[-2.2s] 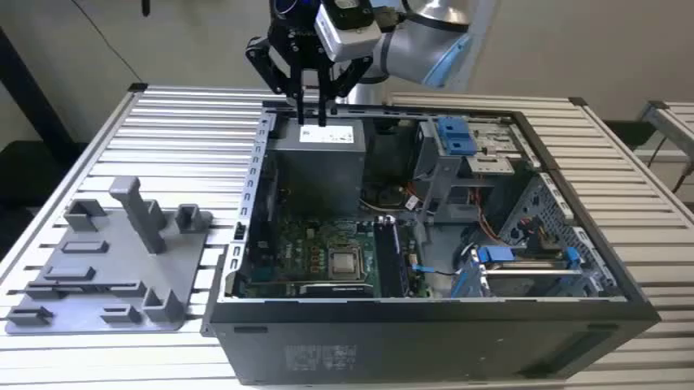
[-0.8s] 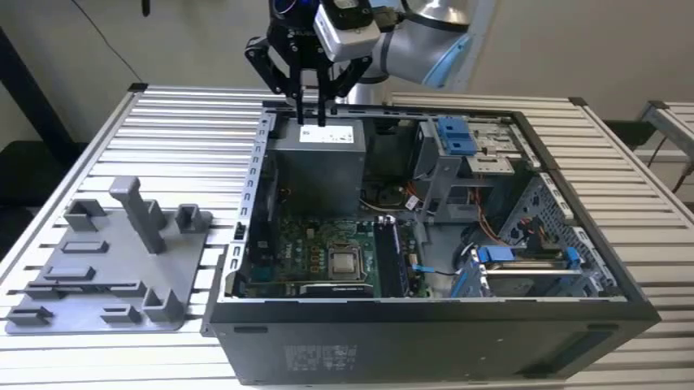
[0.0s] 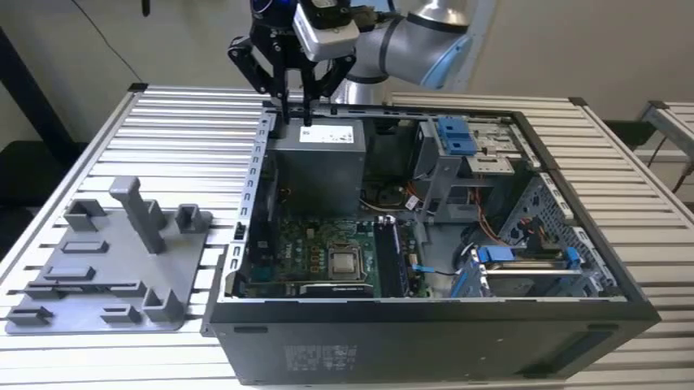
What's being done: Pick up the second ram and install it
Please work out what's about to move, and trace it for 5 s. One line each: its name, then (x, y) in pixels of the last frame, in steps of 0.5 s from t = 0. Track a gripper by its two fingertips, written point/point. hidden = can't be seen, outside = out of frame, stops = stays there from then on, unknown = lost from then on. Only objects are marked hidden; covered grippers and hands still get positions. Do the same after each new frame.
gripper: (307, 120)/(289, 119) (298, 120)/(280, 119) (283, 120)/(265, 119) (261, 120)/(255, 120) (243, 120)/(242, 120) (229, 120)/(228, 120) (217, 121)/(217, 121) (206, 120)/(205, 120) (193, 120)/(192, 120) (179, 120)/(178, 120) (160, 120)/(159, 120)

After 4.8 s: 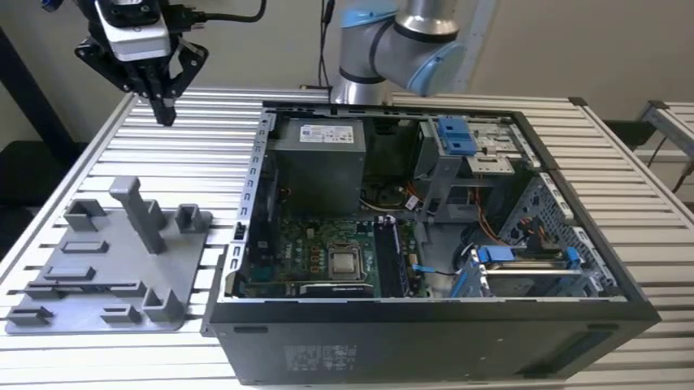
gripper: (168, 120)/(167, 120) (148, 120)/(148, 120) (132, 120)/(131, 120) (115, 121)/(114, 121) (97, 121)/(96, 121) (82, 121)/(82, 121) (73, 122)/(72, 122) (68, 123)/(68, 123) (64, 123)/(64, 123) (63, 125)/(63, 125) (62, 132)/(62, 132)

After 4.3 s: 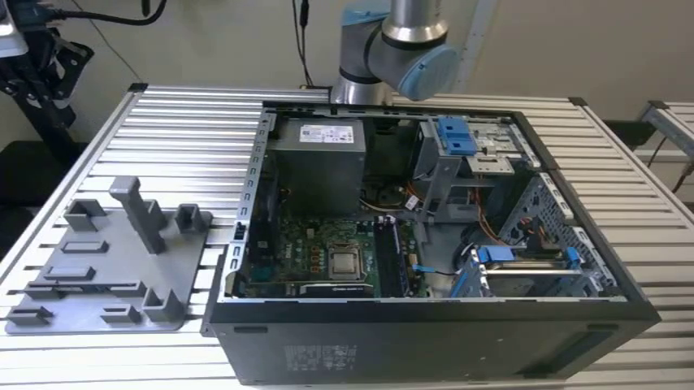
gripper: (64, 123)/(64, 123) (62, 129)/(61, 129) (63, 136)/(63, 136) (59, 144)/(59, 144) (54, 152)/(53, 152) (50, 159)/(49, 159) (42, 169)/(42, 169) (34, 180)/(34, 179) (31, 184)/(30, 184) stops

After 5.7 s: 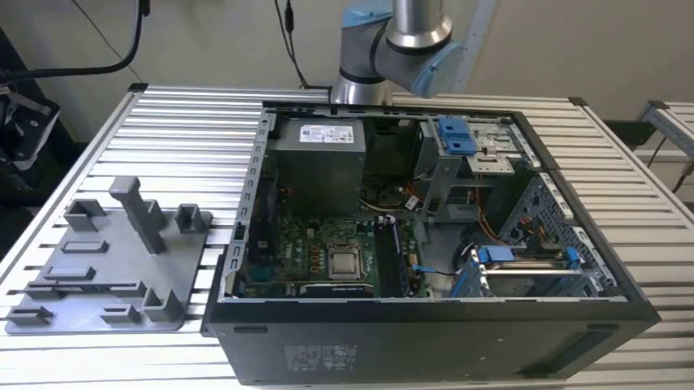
gripper: (30, 185)/(29, 185) (29, 185)/(28, 185) (26, 186)/(26, 186) (23, 186)/(22, 186) (20, 186)/(19, 186) (17, 186)/(16, 186) (14, 187)/(13, 187) stops

